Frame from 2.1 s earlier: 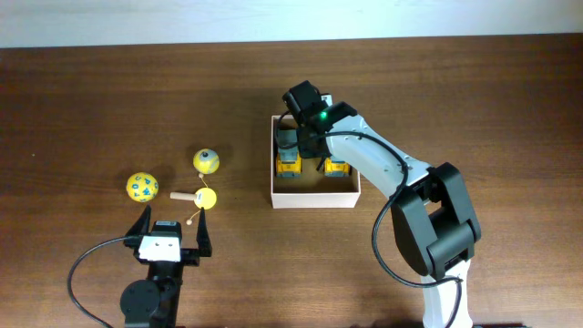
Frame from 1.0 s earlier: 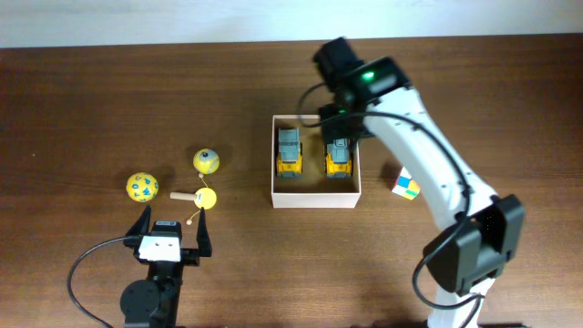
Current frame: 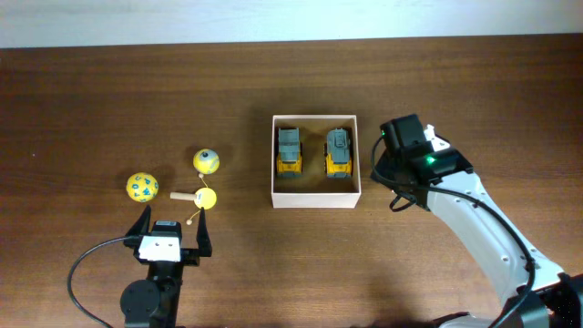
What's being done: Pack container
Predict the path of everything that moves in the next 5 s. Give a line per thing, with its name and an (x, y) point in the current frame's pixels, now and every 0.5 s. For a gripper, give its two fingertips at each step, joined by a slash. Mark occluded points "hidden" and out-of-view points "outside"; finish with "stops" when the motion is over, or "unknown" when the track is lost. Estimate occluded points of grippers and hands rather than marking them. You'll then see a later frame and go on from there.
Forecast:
multicolored puzzle cube: hidden (408, 183) (408, 183) (408, 183) (406, 183) (405, 183) (408, 161) hidden hidden hidden (314, 148)
robot's right gripper: (387, 170)/(421, 189) (411, 162)/(440, 185) (395, 169)/(424, 185) (391, 172)/(419, 186) (396, 176)/(412, 184) (395, 177)/(412, 184) (397, 151)/(415, 156) (344, 132)/(362, 130) (319, 137)/(337, 134) (307, 139)/(324, 136) (303, 142)/(325, 140)

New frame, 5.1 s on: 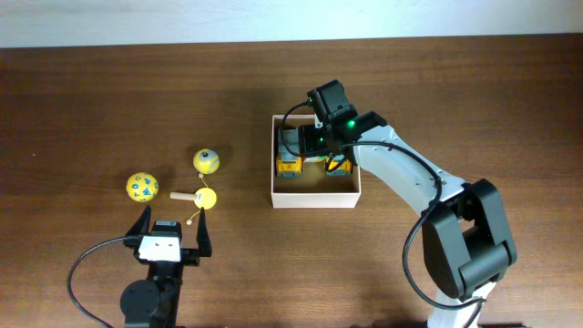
robot's right gripper: (302, 142)/(325, 140) (300, 137)/(324, 134) (307, 134)/(318, 133) (311, 135)/(321, 135) (304, 144)/(314, 143) (304, 145)/(314, 144) (305, 146)/(315, 145) (307, 143)/(317, 142) (311, 141)/(323, 139) (310, 143)/(321, 141) (308, 146)/(319, 144)

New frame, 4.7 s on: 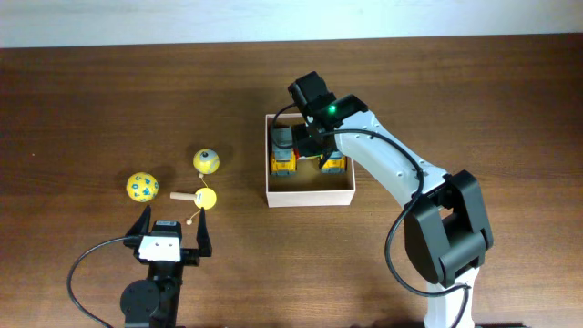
robot's right gripper: (308, 145)/(319, 143) (306, 143)/(319, 140) (304, 139)/(317, 136) (301, 146)/(314, 143) (300, 138)/(313, 135) (311, 134)/(324, 131) (316, 137)/(329, 134) (311, 140)/(324, 136) (305, 140)/(319, 136) (301, 136)/(315, 133) (301, 137)/(315, 133)

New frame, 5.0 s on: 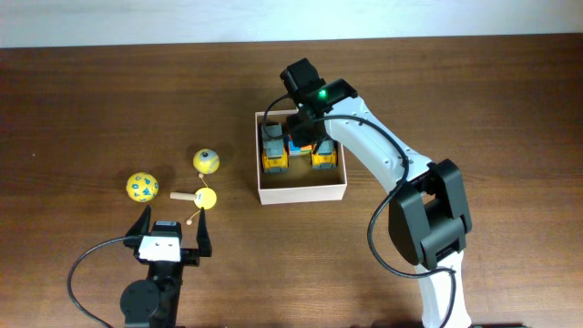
multicolored puzzle cube: (300, 141) (299, 142) (299, 143) (299, 143) (299, 143) (295, 147) (294, 153) (296, 157) stops
robot's right gripper: (301, 137)/(315, 133) (301, 137)/(315, 133) (292, 134)/(307, 129) (288, 137)/(303, 131) (285, 140)/(300, 134) (281, 142)/(296, 136) (281, 141)/(296, 135) (283, 146)/(299, 139) (289, 144)/(305, 136) (290, 151)/(307, 145) (283, 148)/(301, 144)

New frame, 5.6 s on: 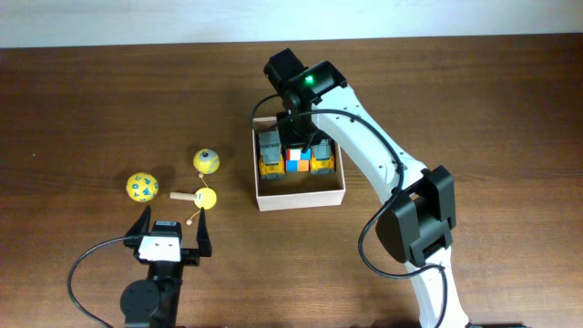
yellow and gray toy mixer truck: (321, 149) (321, 149) (321, 149) (321, 149) (321, 149) (321, 149) (321, 149) (321, 149) (320, 145) (320, 142) (320, 138)
robot's right gripper: (299, 142)/(302, 141) (303, 140)/(303, 140) (292, 146)/(292, 146) (291, 150)/(291, 150) (291, 152)/(291, 152) (288, 155)/(288, 155) (302, 150)/(302, 150) (294, 167)/(294, 167) (292, 169)/(292, 169) (297, 163)/(297, 163) (295, 154)/(295, 154)

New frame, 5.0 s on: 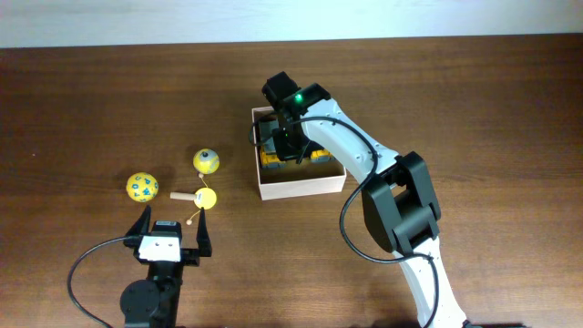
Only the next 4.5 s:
robot's left gripper: (151, 205)/(201, 208) (151, 205)/(201, 207) (151, 205)/(201, 208) (151, 205)/(201, 208) (151, 205)/(201, 207) (130, 192)/(180, 185) (126, 154)/(169, 139) (136, 180)/(177, 167) (126, 192)/(168, 181) (135, 192)/(164, 185)
robot's right gripper: (295, 154)/(295, 154) (292, 132)/(293, 132) (331, 79)/(366, 79) (398, 75)/(442, 84) (399, 88)/(442, 97) (399, 89)/(442, 97) (397, 91)/(440, 100) stops

